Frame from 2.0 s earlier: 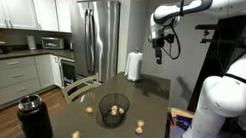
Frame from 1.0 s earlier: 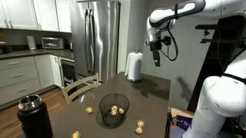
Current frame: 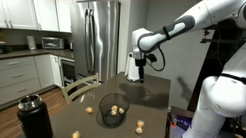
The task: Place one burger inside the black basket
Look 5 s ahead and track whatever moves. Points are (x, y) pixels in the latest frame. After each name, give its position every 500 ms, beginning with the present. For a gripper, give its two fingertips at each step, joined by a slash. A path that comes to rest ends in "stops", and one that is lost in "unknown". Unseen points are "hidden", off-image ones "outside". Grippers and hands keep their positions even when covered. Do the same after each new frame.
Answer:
gripper: (142, 77)/(142, 83) (138, 79)/(139, 85) (134, 80)/(135, 86) (120, 82)/(121, 88) (112, 86)/(112, 92) (111, 89)/(111, 95) (106, 92)/(106, 99) (96, 98)/(95, 105) (90, 100)/(88, 106) (89, 103)/(87, 110) (89, 105)/(88, 112)

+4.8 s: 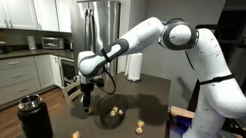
small wrapped toy burger: (89, 110) (89, 110) (89, 110) (89, 110) (89, 110) (88, 108) (89, 104) (90, 100) (91, 94) (101, 92) (112, 93)
gripper: (89, 104)/(87, 111) (90, 105)/(89, 112) (90, 104)/(90, 112) (90, 106)/(90, 112) (89, 108)/(89, 111) (89, 107)/(89, 109) (90, 104)/(90, 106) (90, 100)/(90, 102) (92, 94)/(92, 96) (101, 91)/(102, 93) (112, 93)/(112, 95)

